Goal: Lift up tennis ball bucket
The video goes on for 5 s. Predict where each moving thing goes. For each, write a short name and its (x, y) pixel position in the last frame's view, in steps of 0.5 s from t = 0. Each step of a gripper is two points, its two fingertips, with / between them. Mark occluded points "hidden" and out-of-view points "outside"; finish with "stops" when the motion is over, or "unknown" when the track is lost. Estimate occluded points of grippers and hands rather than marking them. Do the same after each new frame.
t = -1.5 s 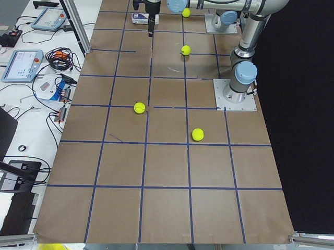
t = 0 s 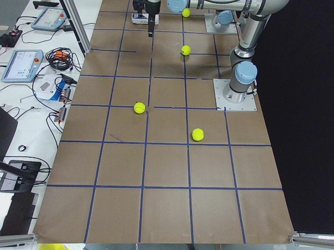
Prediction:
white and blue tennis ball can: (145, 19) (145, 19) (144, 18) (141, 20) (134, 24) (129, 31) (129, 41) (132, 45) (133, 46) (134, 47) (135, 48)
robot's right gripper: (142, 17)/(144, 11) (143, 22)/(145, 15) (144, 23)/(145, 18) (140, 19)/(139, 15) (133, 23)/(128, 18) (134, 34)/(126, 31) (134, 42)/(126, 39) (137, 46)/(128, 44) (140, 48)/(129, 46) (137, 43)/(125, 40) (132, 26)/(123, 19)

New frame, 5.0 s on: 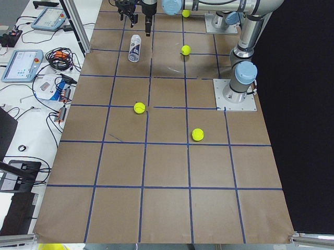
white and blue tennis ball can: (135, 48) (135, 48) (135, 48) hidden hidden hidden hidden hidden hidden (127, 48) (128, 50)
robot's left gripper: (148, 37)/(149, 26) (137, 46)/(137, 34) (134, 51)/(134, 39) (135, 55)/(134, 42) (133, 57)/(133, 45) (133, 52)/(133, 43) (131, 39)/(131, 38) (129, 27)/(129, 26) (128, 30)/(128, 29) (128, 38)/(128, 38) (130, 42)/(131, 40)
robot's right gripper: (132, 28)/(122, 21) (136, 8)/(130, 1) outside outside stops

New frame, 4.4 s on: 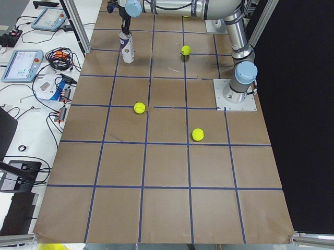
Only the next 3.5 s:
robot's left gripper: (127, 36)/(127, 36) (130, 41)/(130, 40) (129, 38)/(132, 32) (140, 27)/(143, 18) (150, 32)/(151, 23) (154, 37)/(155, 27) (152, 36)/(154, 26) (151, 35)/(153, 25)

